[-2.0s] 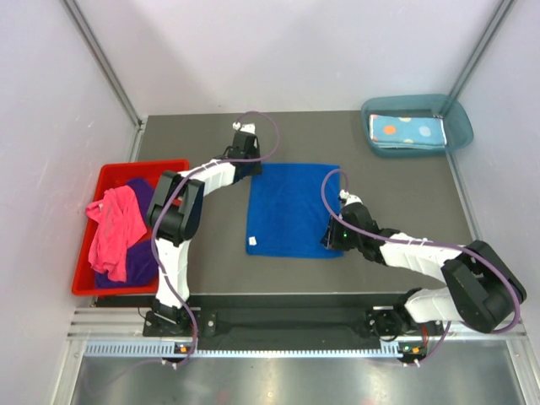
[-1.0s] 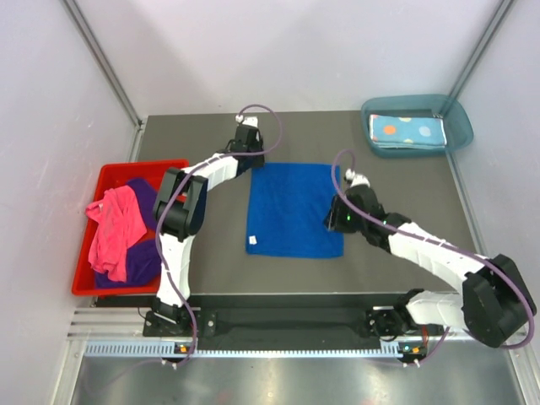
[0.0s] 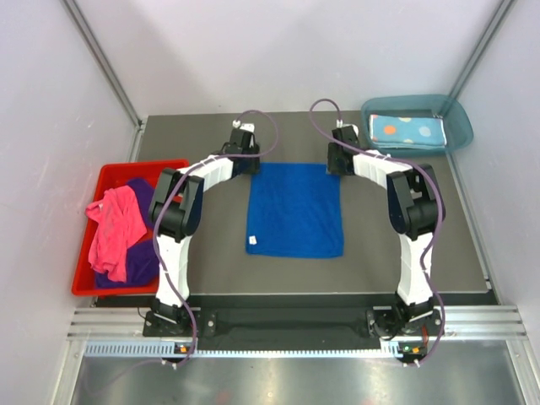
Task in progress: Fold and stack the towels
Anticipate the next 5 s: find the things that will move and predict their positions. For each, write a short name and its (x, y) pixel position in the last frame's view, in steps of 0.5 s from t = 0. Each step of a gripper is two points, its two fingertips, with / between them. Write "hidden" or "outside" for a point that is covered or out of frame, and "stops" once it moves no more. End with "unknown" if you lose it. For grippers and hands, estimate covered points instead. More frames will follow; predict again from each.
blue towel: (295, 210) (295, 210) (295, 210) (295, 210) (296, 201) (297, 193) (297, 202) (297, 208) (297, 212) stops
robot's left gripper: (245, 168)/(256, 169) (247, 166)/(259, 166) (253, 165)/(258, 164) (256, 164)/(256, 164) (253, 157)/(253, 157) (254, 150)/(254, 150) (252, 176)/(252, 176) (251, 199)/(251, 199) (252, 205)/(252, 205) (249, 212)/(249, 212) (245, 226)/(251, 225)
robot's right gripper: (332, 171)/(342, 172) (334, 168)/(341, 169) (335, 168)/(338, 168) (336, 168)/(336, 168) (336, 158)/(336, 158) (338, 155)/(338, 155) (341, 177)/(342, 178) (342, 205)/(342, 205) (346, 212)/(346, 212) (345, 217)/(345, 217) (342, 222)/(351, 224)

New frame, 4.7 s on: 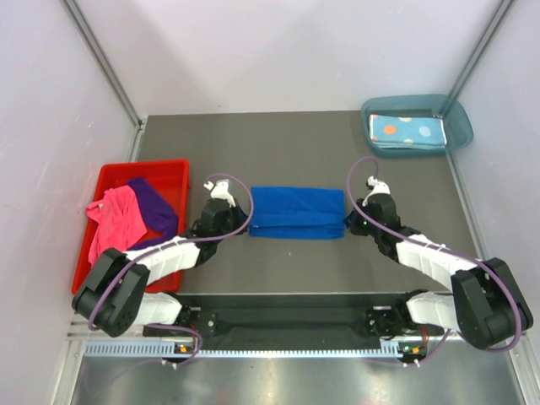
blue towel: (297, 213) (297, 213) (297, 213) (297, 213) (297, 213) (297, 213) (297, 213) (297, 213) (300, 204) (311, 181) (333, 155)
robot's left gripper: (249, 218)/(249, 218) (243, 221)/(247, 221) (256, 217)/(256, 217) (254, 229)/(254, 229) (256, 201)/(257, 201) (282, 221)/(283, 221) (285, 224)/(285, 224) (279, 217)/(280, 217) (251, 172)/(252, 172) (240, 184)/(241, 184) (242, 194)/(243, 194)
robot's right gripper: (344, 221)/(346, 221) (345, 222)/(354, 223) (331, 216)/(339, 217) (332, 232)/(340, 234) (338, 214)/(348, 216) (342, 213)/(355, 216) (336, 211)/(350, 213) (329, 211)/(337, 211) (333, 200)/(333, 200) (338, 153)/(338, 153) (361, 129)/(361, 129)

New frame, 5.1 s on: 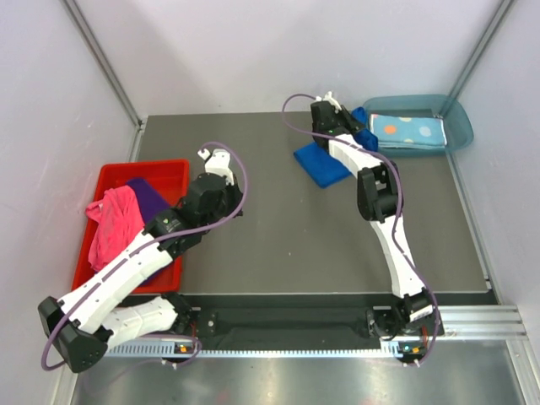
blue towel: (336, 152) (350, 137) (364, 131) (379, 126) (391, 126) (404, 127) (412, 131) stops
robot's left gripper: (242, 195)/(243, 196) (236, 195)/(237, 196) (234, 198)/(235, 198) (234, 200)/(235, 200) (236, 202)/(237, 202) (238, 204)/(239, 204) (240, 205)/(241, 205) (238, 203)/(241, 204) (187, 185)/(195, 182) (144, 219)/(153, 208) (159, 224)/(162, 219)
robot's right gripper: (363, 126)/(364, 126) (380, 113)/(381, 113) (396, 115)/(396, 115) (413, 113)/(413, 113) (427, 115)/(427, 114) (437, 114)/(437, 114) (438, 119)/(456, 116) (424, 109)/(453, 111) (322, 153)/(351, 152) (298, 198)/(323, 194) (295, 200)/(320, 196)

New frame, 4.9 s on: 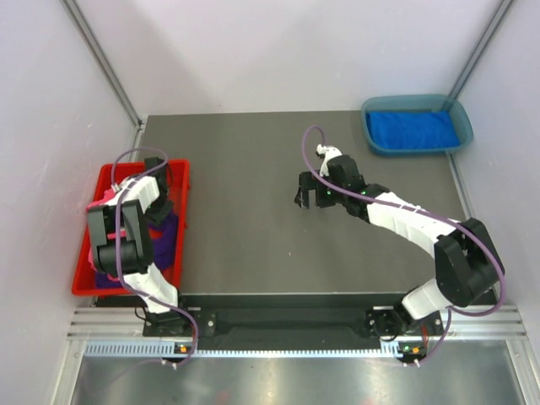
purple towel: (144, 236) (151, 227) (156, 208) (165, 168) (213, 155) (296, 223) (290, 234) (286, 239) stops
pink towel: (116, 230) (120, 230) (125, 227) (130, 223) stops
robot's left gripper: (157, 227)/(163, 218) (156, 197)/(156, 197) (141, 152)/(141, 152) (146, 119)/(146, 119) (228, 109)/(228, 109) (310, 253)/(310, 253) (301, 258)/(302, 258) (270, 244)/(271, 244) (270, 233)/(280, 233) (274, 220)/(285, 221) (285, 209)/(297, 211)
robot's right gripper: (296, 200)/(321, 195) (293, 200)/(318, 195) (288, 195)/(313, 189) (292, 186)/(318, 181) (321, 161)/(351, 162) (350, 169)/(377, 175) (324, 189)/(350, 191) (333, 225)/(353, 227) (327, 238)/(342, 239) (323, 242)/(333, 243) (328, 239)/(329, 239)

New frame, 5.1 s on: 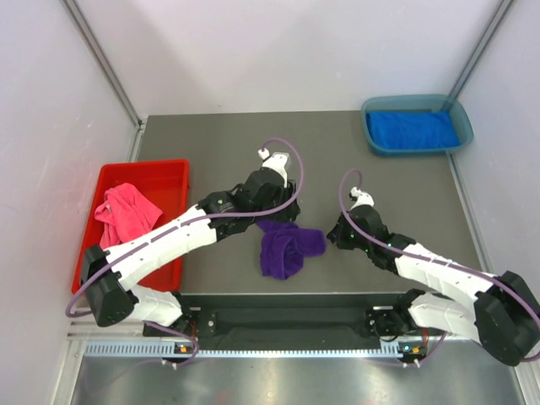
purple towel: (285, 240) (285, 240) (285, 240) (285, 239) (284, 238) (285, 234) (284, 228) (283, 227) stops
robot's left gripper: (287, 209)/(299, 211) (309, 230)/(320, 235) (319, 247)/(328, 254) (320, 246)/(322, 248) (323, 226)/(323, 226) (314, 206)/(314, 206) (301, 182)/(301, 182) (298, 179)/(298, 179) (296, 175)/(296, 175) (294, 178)/(294, 178) (291, 175)/(291, 175)
robot's right gripper: (328, 235)/(329, 235) (342, 226)/(347, 227) (359, 222)/(365, 224) (357, 224)/(363, 226) (353, 226)/(359, 227) (335, 221)/(343, 222) (313, 234)/(321, 234) (299, 236)/(308, 236) (292, 239)/(299, 239) (292, 232)/(297, 232) (303, 231)/(303, 231)

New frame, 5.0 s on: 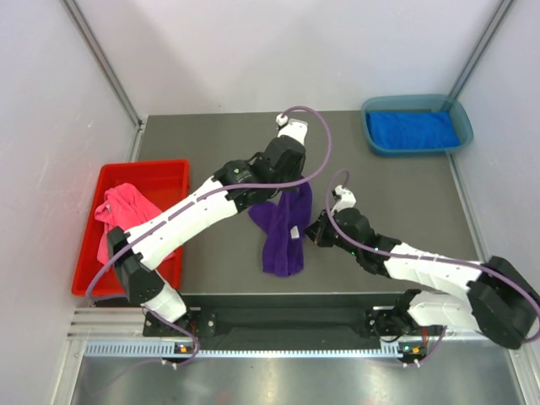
purple towel: (283, 223) (294, 203) (314, 153) (337, 150) (329, 154) (318, 177) (309, 191) (300, 202) (294, 201) (292, 191) (290, 182)
robot's left gripper: (290, 175)/(290, 175) (275, 160)/(275, 160) (271, 116)/(271, 116) (268, 85)/(268, 85) (251, 83)/(251, 83) (236, 118)/(236, 118) (215, 139)/(215, 139) (217, 148)/(217, 148) (240, 123)/(240, 123) (233, 96)/(233, 96) (244, 105)/(244, 105)
robot's right gripper: (305, 229)/(305, 229) (336, 178)/(336, 178) (376, 112)/(376, 112) (421, 63)/(421, 63) (434, 67)/(434, 67) (419, 107)/(419, 106) (399, 134)/(399, 134) (382, 146)/(382, 146) (349, 117)/(349, 117) (343, 95)/(343, 95) (335, 98)/(335, 98)

